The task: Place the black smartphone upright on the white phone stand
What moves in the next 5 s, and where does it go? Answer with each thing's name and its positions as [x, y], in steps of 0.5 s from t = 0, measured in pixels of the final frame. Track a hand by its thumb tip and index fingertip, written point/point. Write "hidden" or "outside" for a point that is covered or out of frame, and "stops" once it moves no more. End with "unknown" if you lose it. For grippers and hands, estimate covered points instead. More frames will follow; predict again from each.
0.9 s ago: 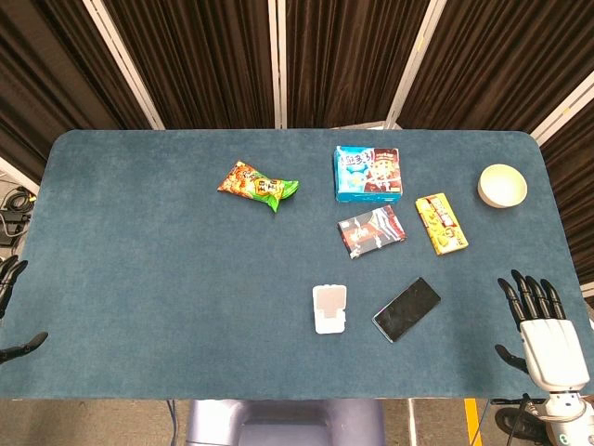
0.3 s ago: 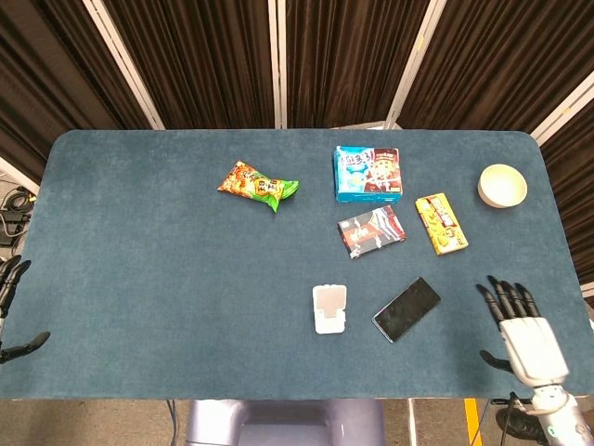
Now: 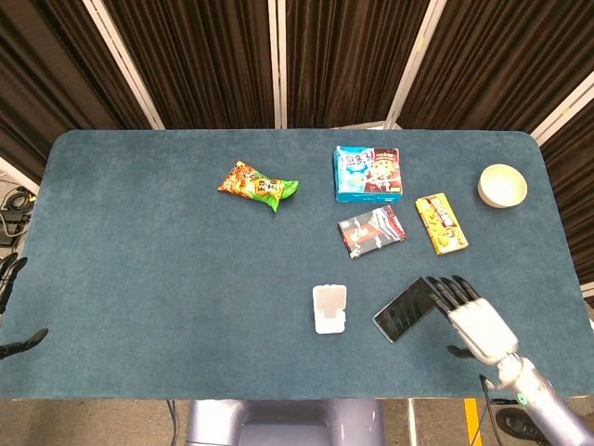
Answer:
black smartphone: [407, 309] [407, 309] [407, 309] [408, 312] [409, 299] [397, 281] [365, 279] [351, 282] [350, 287] [347, 291] [340, 289]
right robot hand: [447, 348]/[426, 292] [435, 328]/[390, 287] [417, 321]/[381, 295] [418, 321]/[386, 297] [421, 308]/[390, 291] [415, 282]/[377, 271] [386, 271]/[345, 269] [370, 275]/[330, 274] [371, 280]/[331, 279] [366, 284]/[326, 282] [360, 283]/[320, 280]

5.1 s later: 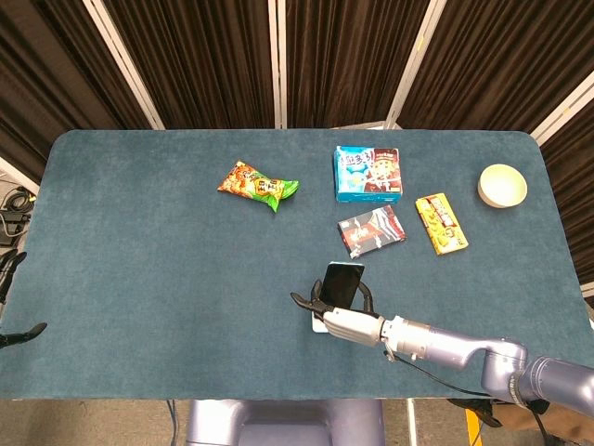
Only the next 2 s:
right robot hand: [359, 282]/[318, 280] [357, 276]/[300, 277] [362, 276]/[299, 278] [357, 276]/[329, 257] [471, 291]/[465, 230]

